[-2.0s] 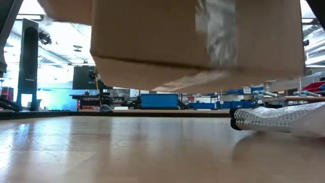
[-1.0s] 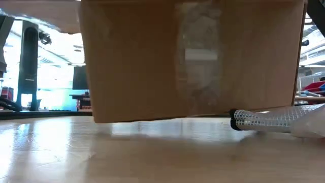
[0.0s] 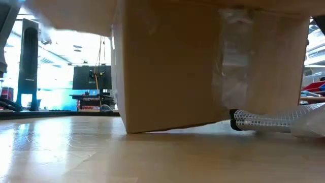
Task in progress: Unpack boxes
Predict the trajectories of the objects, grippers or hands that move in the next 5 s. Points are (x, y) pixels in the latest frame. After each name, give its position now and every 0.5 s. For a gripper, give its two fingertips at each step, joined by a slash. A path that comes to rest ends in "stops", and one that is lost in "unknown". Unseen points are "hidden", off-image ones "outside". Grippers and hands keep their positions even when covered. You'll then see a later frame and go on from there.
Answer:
brown cardboard box: (209, 64) (204, 45) (172, 69) (155, 77) (144, 84) (142, 84) (142, 84) (143, 85) stops
white pill bottle: hidden hidden hidden hidden (254, 12) (244, 70) (235, 110) (236, 116) (237, 117) (249, 118) (251, 118)
left gripper: outside outside outside outside (127, 40)/(135, 35) outside outside outside (210, 105)/(218, 96) (224, 119)/(235, 110) (225, 117)/(236, 110)
right gripper: outside outside outside outside (252, 16)/(265, 22) (241, 69)/(251, 81) (237, 106)/(249, 113) (237, 109)/(254, 114) (234, 109)/(253, 114) (245, 95)/(260, 94) (280, 83)/(295, 81)

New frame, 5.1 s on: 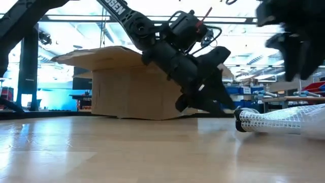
white mesh pouch with black zipper: (287, 120) (287, 120) (289, 121) (292, 120) (296, 118) (300, 116) (301, 117) (299, 118) (299, 118) (299, 113) (302, 91)
white pill bottle: (251, 118) (259, 117) (245, 118) (212, 118) (165, 119) (119, 119) (111, 119) stops
clear plastic wrapper: (318, 124) (318, 124) (321, 125) hidden hidden hidden hidden hidden hidden hidden (321, 108)
left gripper: (224, 115)/(235, 109) (239, 125)/(244, 120) (236, 111)/(244, 105) (227, 103)/(235, 96) (213, 100)/(220, 92) (200, 96)/(205, 87) (198, 94)/(204, 84) (211, 76)/(217, 63) (238, 102)/(248, 91) (283, 113)/(290, 105) (315, 56)/(319, 31)
right gripper: (288, 81)/(304, 79) (318, 108)/(324, 109) (284, 92)/(292, 91) (270, 95)/(280, 93) (269, 111)/(282, 109) (268, 127)/(283, 125) (281, 132)/(289, 132) (269, 78)/(275, 81) outside outside outside

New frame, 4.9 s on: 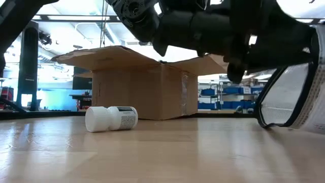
white mesh pouch with black zipper: (302, 91) (302, 89) (300, 91) (297, 95) (295, 97) (295, 97) (290, 94) (275, 85) (270, 83) (271, 82) (275, 82)
white pill bottle: (111, 119) (111, 119) (111, 119) (111, 119) (110, 119) (105, 119) (185, 70) (232, 85) hidden hidden hidden
clear plastic wrapper: (321, 108) (321, 108) (319, 108) (318, 109) (317, 110) (317, 110) (318, 105) (285, 88) (277, 89) stops
left gripper: (316, 58)/(319, 35) (313, 51)/(318, 24) (286, 61)/(295, 40) (184, 63)/(189, 60) (121, 79)/(125, 85) (118, 113)/(125, 119) (191, 69)/(207, 64) (239, 65)/(252, 39) (239, 75)/(255, 30) (209, 69)/(221, 35) (207, 105)/(212, 95)
right gripper: outside outside (312, 45)/(318, 41) (314, 56)/(319, 56) (315, 62)/(320, 65) (315, 63)/(320, 66) (310, 52)/(316, 56) (268, 29)/(276, 32) (253, 26)/(262, 29) (257, 27)/(263, 31) (261, 27)/(267, 31)

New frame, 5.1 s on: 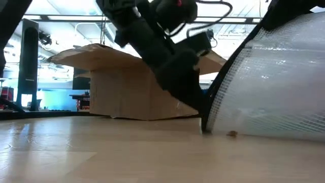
white mesh pouch with black zipper: (276, 82) (274, 83) (270, 95) (269, 96) (270, 96) (270, 100) (269, 115) (273, 114) (290, 112) (303, 112) (300, 113)
clear plastic wrapper: (279, 90) (277, 84) (261, 119) (244, 148) (244, 148) (244, 149) (245, 149) (245, 149) (248, 147) (256, 149) (256, 149)
white Dramamine tube: hidden hidden hidden hidden hidden hidden hidden (211, 52) (248, 106) (269, 122) (266, 124)
left gripper: (208, 115)/(212, 110) (213, 103)/(216, 98) (214, 103)/(217, 98) (215, 103)/(218, 98) (215, 103)/(218, 98) (208, 95)/(213, 85) (179, 50)/(183, 38) (144, 26)/(148, 23) (143, 25)/(147, 22) (162, 38)/(166, 32) (198, 77)/(206, 65)
right gripper: (262, 27)/(268, 31) (279, 14)/(292, 19) outside outside outside outside (287, 10)/(298, 17) (200, 38)/(215, 46) (232, 98)/(243, 96) (257, 106)/(264, 106) (264, 71)/(268, 73)

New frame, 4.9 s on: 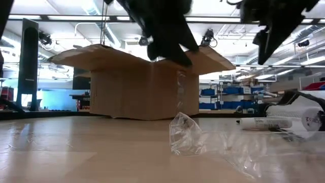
white mesh pouch with black zipper: (300, 113) (300, 113) (300, 113) (300, 113) (300, 113) (300, 113) (300, 113) (300, 113) (301, 109) (303, 101) (305, 95)
white Dramamine tube: (266, 124) (266, 124) (288, 122) (287, 123) (287, 123) (287, 123) (287, 123) (287, 123) hidden hidden hidden
left gripper: (191, 66)/(199, 50) (226, 123)/(235, 124) (265, 119)/(272, 114) (241, 97)/(251, 95) (241, 109)/(249, 107) (242, 120)/(247, 119) (247, 121)/(251, 119) (253, 120)/(256, 117) (258, 110)/(261, 107) (263, 94)/(266, 91) (266, 80)/(269, 77)
right gripper: (259, 63)/(262, 65) (283, 106)/(290, 108) (280, 106)/(287, 108) (276, 104)/(282, 107) (275, 104)/(281, 107) (274, 104)/(280, 107) (273, 104)/(279, 106) (270, 104)/(277, 106) (269, 92)/(276, 96) (269, 73)/(275, 79) (269, 59)/(277, 66)

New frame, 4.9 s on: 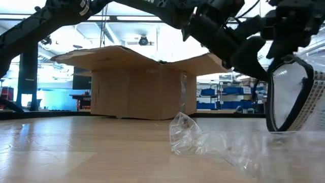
white mesh pouch with black zipper: (305, 96) (304, 94) (303, 93) (300, 96) (295, 97) (290, 99) (289, 98) (287, 101) stops
left gripper: (267, 81)/(270, 78) (264, 77)/(267, 74) (261, 73)/(264, 70) (255, 70)/(258, 67) (249, 68)/(252, 65) (245, 70)/(248, 68) (245, 71)/(248, 69) (246, 72)/(249, 70) (248, 71)/(251, 69) (251, 68)/(254, 66) (255, 66)/(258, 63)
right gripper: (268, 58)/(275, 65) (274, 64)/(282, 71) (279, 71)/(289, 76) (273, 69)/(284, 73) (264, 64)/(274, 69) (255, 66)/(265, 70) (252, 62)/(260, 64) (250, 57)/(256, 60) (249, 61)/(255, 65) (249, 66)/(256, 68) (250, 68)/(256, 69)

